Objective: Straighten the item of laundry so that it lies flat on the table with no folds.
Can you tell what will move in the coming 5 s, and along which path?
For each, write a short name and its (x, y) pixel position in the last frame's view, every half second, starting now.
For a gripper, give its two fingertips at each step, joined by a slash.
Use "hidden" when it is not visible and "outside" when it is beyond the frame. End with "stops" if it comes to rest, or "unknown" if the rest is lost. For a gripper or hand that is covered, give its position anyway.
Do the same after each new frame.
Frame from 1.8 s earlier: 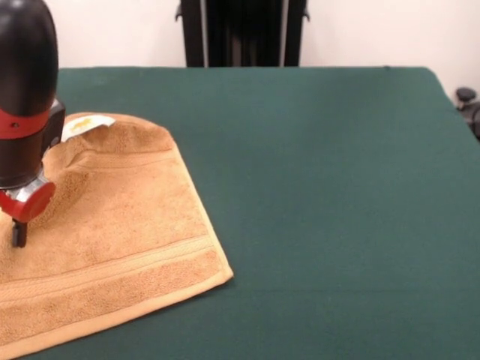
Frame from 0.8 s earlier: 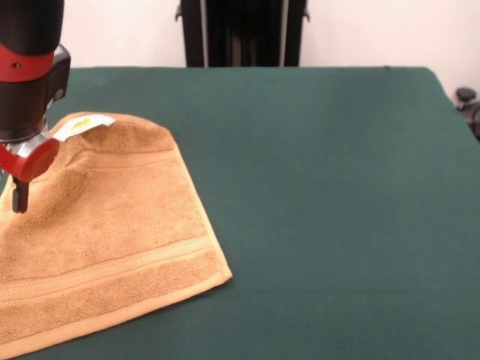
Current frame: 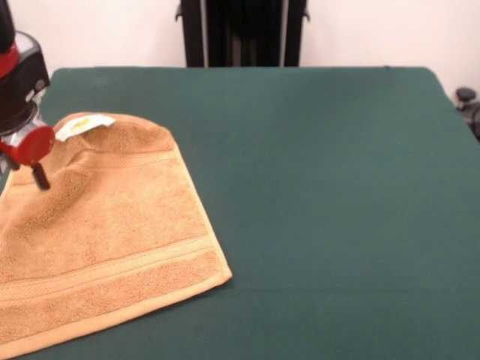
gripper: (48, 183)/(27, 169) (68, 161)/(47, 150) (65, 191)/(40, 180) (66, 197)/(40, 186) (77, 174)/(52, 163) (52, 144)/(30, 132) (42, 113)/(18, 100) (25, 125)/outside (34, 152)/(7, 141) (56, 167)/(31, 156) (52, 167)/(28, 156)

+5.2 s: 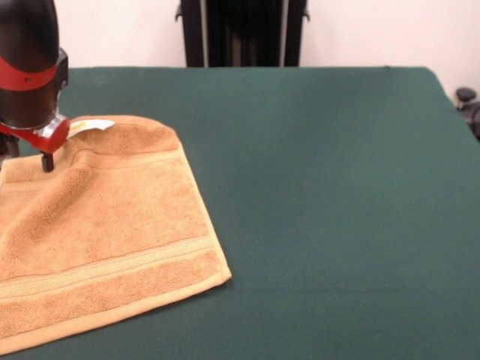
orange towel: (92, 227) (92, 227) (90, 227) (81, 227) (77, 224) stops
gripper: (52, 168)/(27, 156) (52, 168)/(28, 156) (40, 167)/(16, 155) (13, 166)/outside (6, 167)/outside (8, 166)/outside (25, 149)/(2, 142) (47, 150)/(25, 144) (58, 149)/(35, 144) (65, 154)/(40, 149) (87, 148)/(63, 144)

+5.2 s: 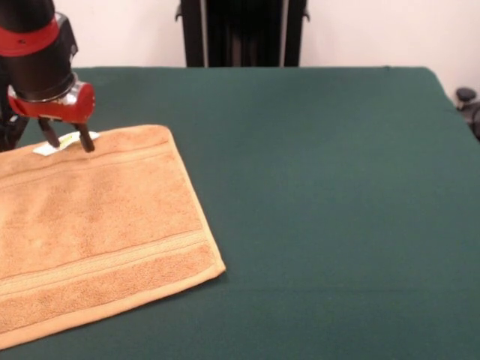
orange towel: (77, 224) (77, 224) (77, 224) (77, 224) (77, 224) (78, 225) (78, 226) (79, 227) (82, 230) (86, 234) (90, 238)
gripper: (93, 148)/(68, 144) (104, 150)/(79, 147) (115, 162)/(89, 159) (120, 160)/(94, 157) (126, 163)/(101, 160) (134, 174)/(110, 170) (134, 175)/(110, 170) (136, 176)/(112, 172) (138, 181)/(115, 175) (142, 187)/(120, 181) (160, 203)/(137, 196)

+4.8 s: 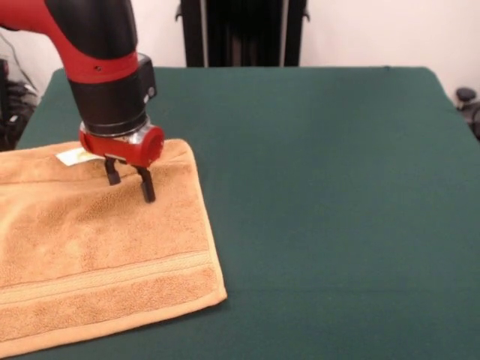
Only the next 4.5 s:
orange towel: (89, 238) (92, 239) (92, 239) (93, 238) (101, 233) (106, 229) stops
gripper: (154, 197)/(131, 191) (161, 206)/(139, 199) (160, 207)/(138, 199) (159, 196)/(140, 189) (173, 176)/(155, 169) (180, 170)/(162, 164) (190, 166)/(171, 160) (197, 148)/(177, 142) (187, 126)/(165, 120) (171, 79)/(145, 74)

